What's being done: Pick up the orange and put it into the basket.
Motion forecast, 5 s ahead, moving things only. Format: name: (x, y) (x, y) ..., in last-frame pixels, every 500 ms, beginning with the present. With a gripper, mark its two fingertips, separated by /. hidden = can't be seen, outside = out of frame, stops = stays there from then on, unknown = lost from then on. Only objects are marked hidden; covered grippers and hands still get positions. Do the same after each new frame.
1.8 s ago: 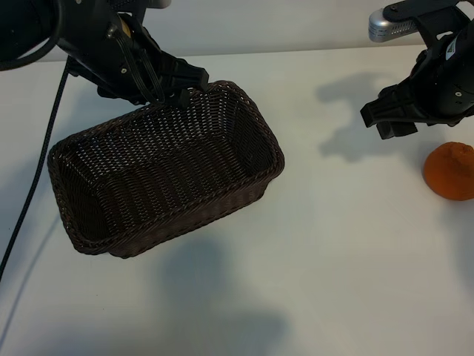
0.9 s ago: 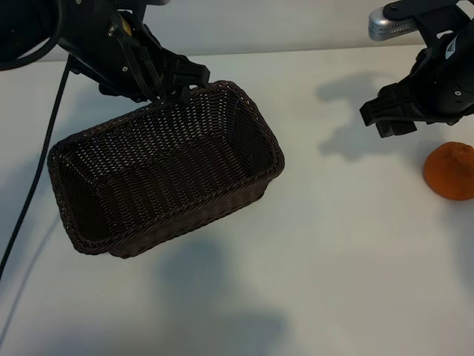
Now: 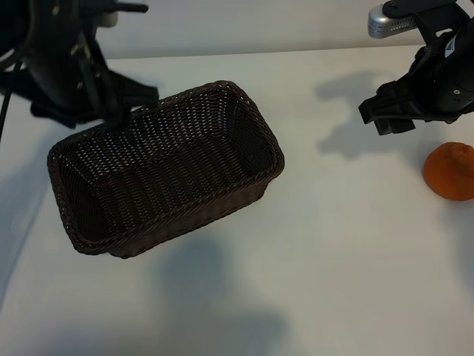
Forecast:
dark brown wicker basket: (166, 169) (166, 169) (166, 169) (166, 169) (171, 169) (176, 170) (184, 175) (198, 178) (214, 159) (226, 136) (260, 126)
robot's left gripper: (81, 118)/(123, 123) (22, 168)/(66, 162) (39, 198)/(77, 185) (74, 212)/(108, 198) (83, 217)/(115, 203) (90, 217)/(110, 208) (86, 199)/(106, 189) (102, 181)/(120, 171) (125, 149)/(142, 138) (127, 136)/(143, 125) (173, 114)/(188, 103)

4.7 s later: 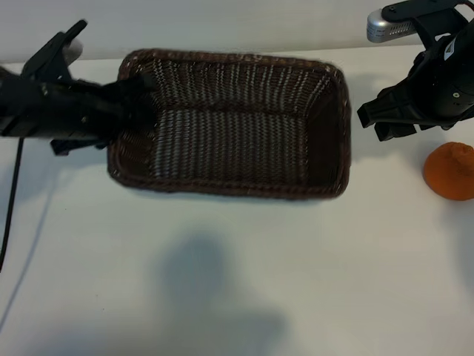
dark brown wicker basket: (230, 124) (281, 128) (285, 128) (287, 127) (288, 134) (291, 145) stops
robot's left gripper: (140, 123)/(156, 111) (194, 125)/(209, 114) (198, 134)/(213, 123) (201, 130)/(215, 119) (201, 140)/(215, 128) (202, 151)/(226, 135) (193, 123)/(225, 105) (144, 88)/(176, 72) (42, 97)/(79, 89) outside outside
robot's right gripper: (383, 133)/(418, 124) (383, 133)/(418, 124) (383, 133)/(418, 124) (383, 133)/(418, 124) (383, 134)/(419, 125) (384, 134)/(419, 125) (384, 135)/(419, 126) (385, 139)/(420, 129) (385, 142)/(420, 133) stops

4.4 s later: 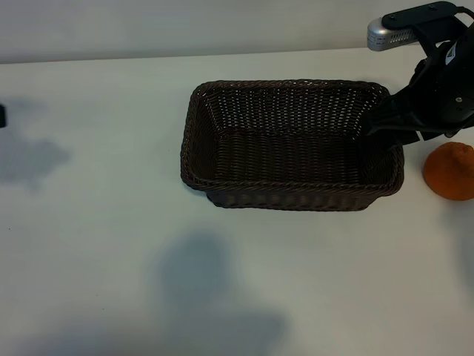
orange: (453, 171) (453, 171) (453, 171) (453, 171) (453, 171) (453, 171) (453, 171) (453, 171) (453, 172) (459, 164) (467, 127)
robot's right gripper: (385, 143)/(420, 134) (386, 144)/(421, 135) (386, 144)/(421, 135) (386, 145)/(421, 135) (384, 140)/(419, 130) (411, 122)/(445, 110) (456, 128)/outside (452, 152)/outside (449, 170)/(472, 168) (459, 165)/(465, 165) outside

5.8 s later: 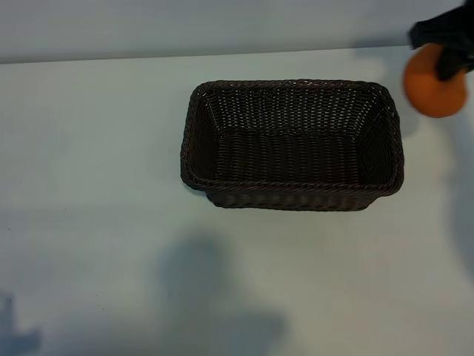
orange: (435, 81) (337, 111) (313, 142) (311, 154) (309, 152) (307, 154) (306, 159) stops
robot's right gripper: (444, 73)/(450, 72) (340, 98)/(346, 96) (314, 131)/(319, 129) (312, 146)/(316, 144) (309, 141)/(313, 139) (309, 148)/(314, 146) (299, 157)/(327, 146) (305, 137)/(335, 124) (316, 62)/(350, 49) (466, 24)/outside outside

